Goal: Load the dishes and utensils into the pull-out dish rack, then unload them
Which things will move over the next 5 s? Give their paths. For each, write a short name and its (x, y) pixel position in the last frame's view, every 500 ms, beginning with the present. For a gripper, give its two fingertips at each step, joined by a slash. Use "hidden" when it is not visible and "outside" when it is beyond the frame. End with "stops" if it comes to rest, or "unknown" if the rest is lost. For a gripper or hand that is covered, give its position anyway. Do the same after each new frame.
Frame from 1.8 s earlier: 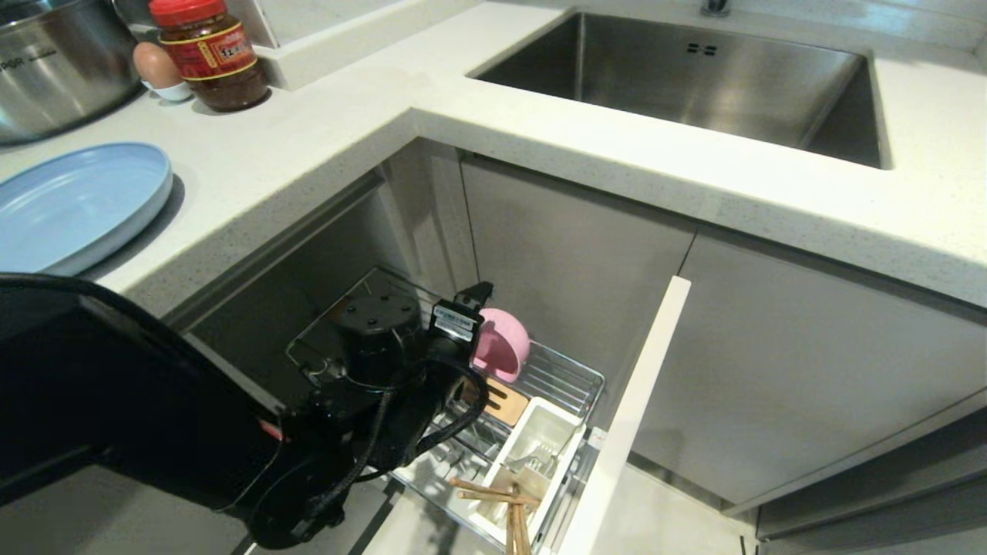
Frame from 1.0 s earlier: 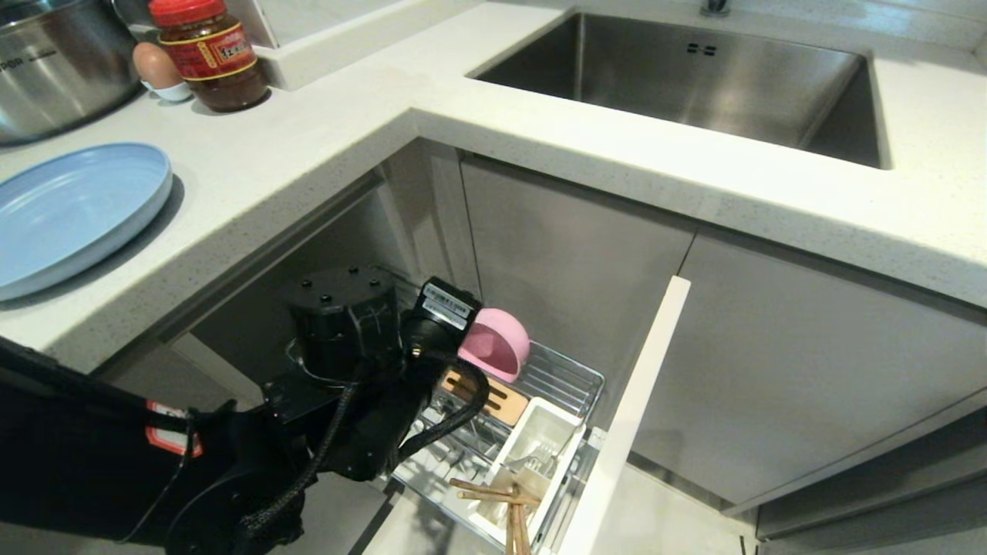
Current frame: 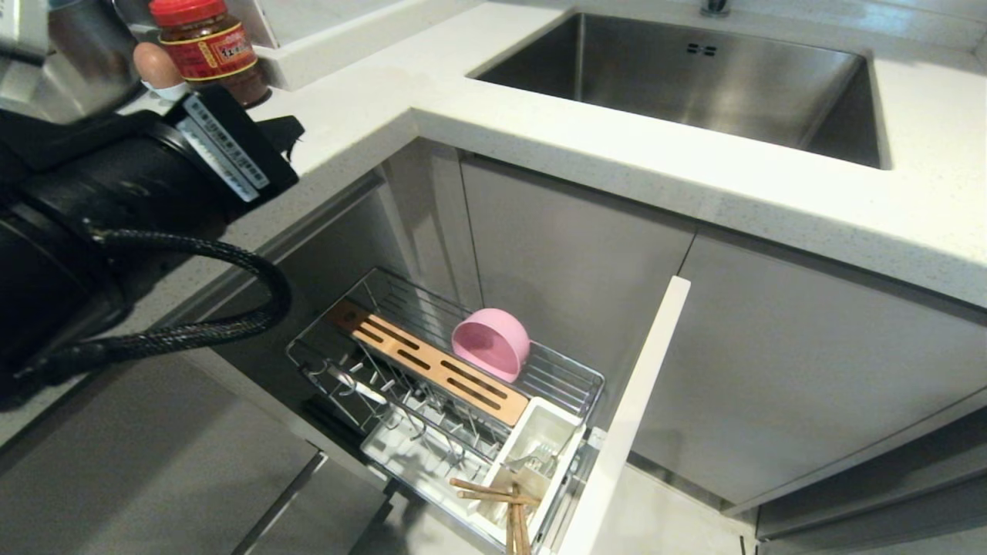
blue plate: (56, 217) (56, 217) (56, 217) (56, 217) (56, 217) (56, 217) (56, 217) (56, 217) (42, 212) (21, 205) (0, 197)
robot's left gripper: (301, 130)/(303, 129) (77, 68)/(80, 68) outside (50, 140)/(52, 139) (60, 173)/(144, 166) (51, 184)/(177, 174) (82, 199)/(212, 186) (91, 203)/(224, 190) (136, 203)/(186, 199) (135, 199)/(151, 198) (34, 85)/(41, 84)

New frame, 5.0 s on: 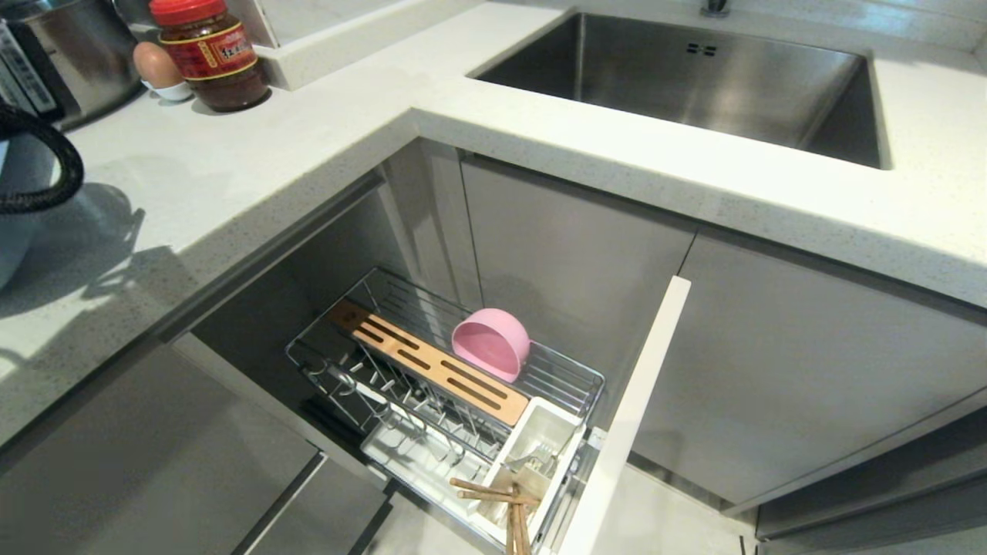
blue plate: (0, 197) (0, 96) (129, 60) (317, 140) (410, 252) (419, 318) (406, 350) (412, 361) (416, 366) (418, 372) (420, 379)
robot's left gripper: (34, 85)/(41, 84) outside outside outside (436, 162)/(441, 157) (397, 223)/(400, 218) (377, 258)/(378, 253) (377, 278)/(378, 275) (385, 297)/(386, 294) (391, 312)/(392, 309) (393, 322)/(394, 319)

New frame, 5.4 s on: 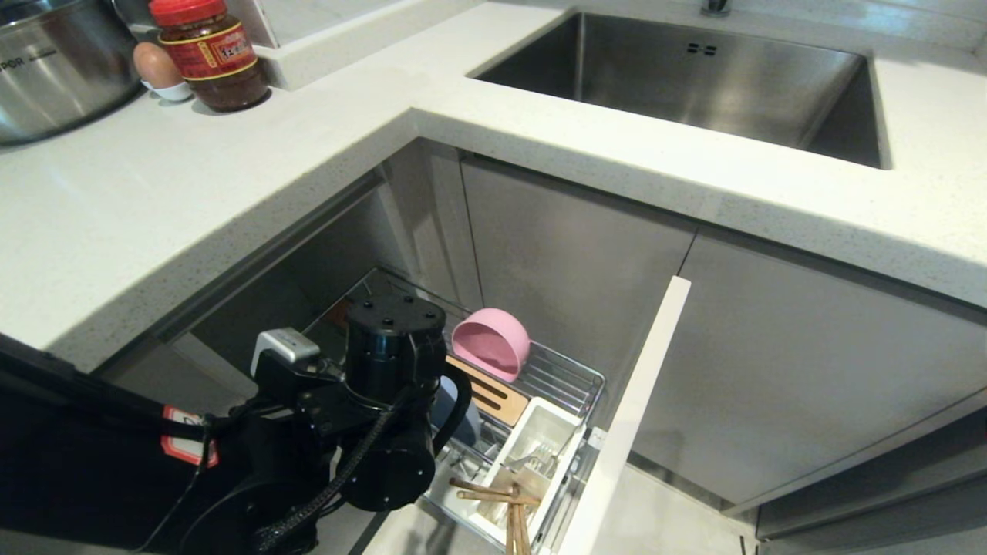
robot's left gripper: (393, 330)/(394, 327) (393, 334)/(395, 330) (382, 356)/(403, 308) (371, 366)/(408, 297) (345, 312)/(358, 280) (226, 203)/(227, 201) outside outside outside outside outside

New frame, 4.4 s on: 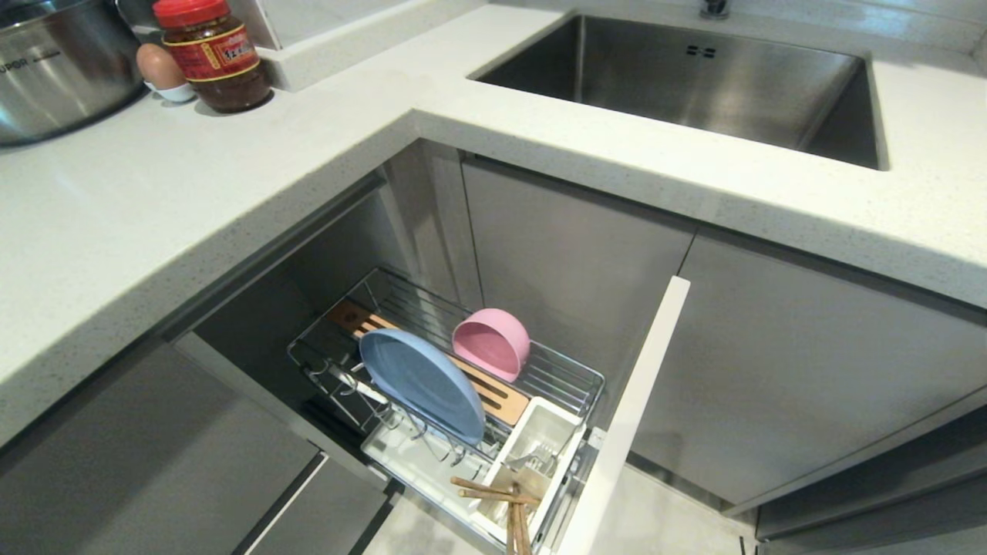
robot's left gripper: outside outside outside outside outside outside outside outside outside (306, 200)/(308, 199) (390, 306)/(437, 289)

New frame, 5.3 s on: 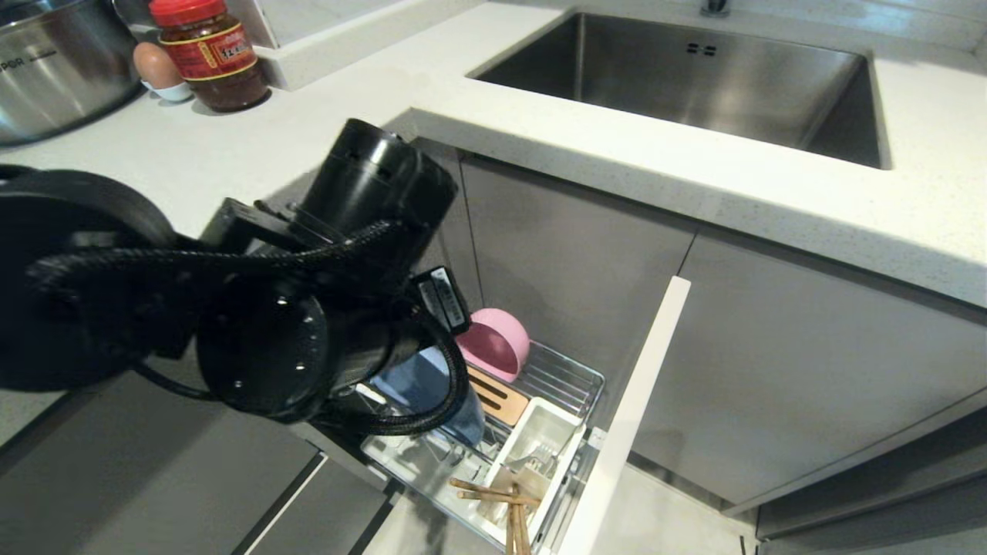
blue plate: (423, 387) (423, 387) (423, 387) (422, 386) (409, 370) (383, 320) (335, 239) (179, 117) hidden hidden hidden
robot's left gripper: (395, 333)/(461, 309) (408, 374)/(484, 346) (412, 379)/(489, 349) (425, 372)/(472, 355) (436, 348)/(445, 344) (422, 305)/(431, 301) (371, 232)/(382, 225) (141, 53)/(148, 38) outside outside outside

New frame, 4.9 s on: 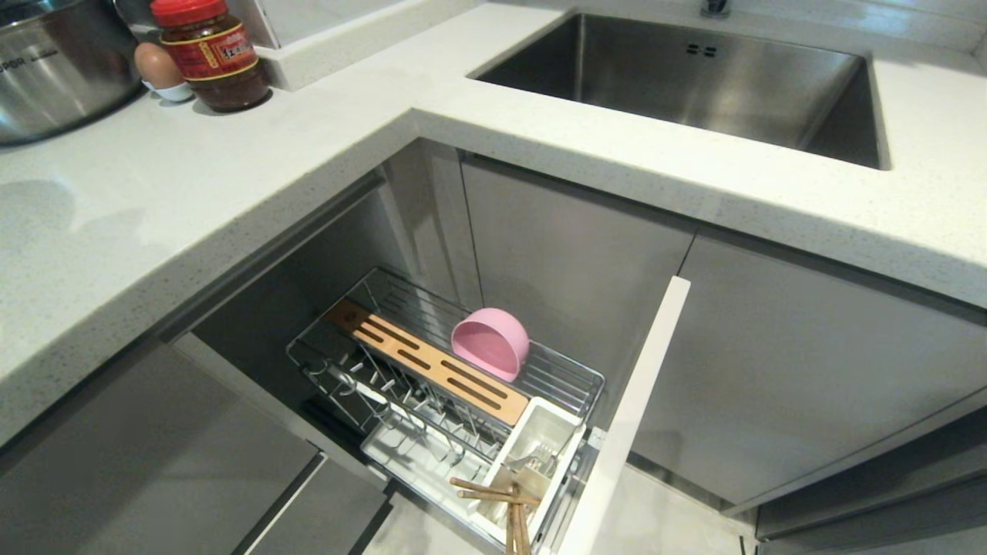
blue plate: hidden hidden hidden hidden (0, 176) (0, 197) (2, 211) (5, 224) stops
robot's left gripper: outside outside outside outside outside outside/(1, 272) outside/(97, 265) (20, 157)/(151, 158) outside (243, 102)/(244, 100) (414, 235)/(416, 234)

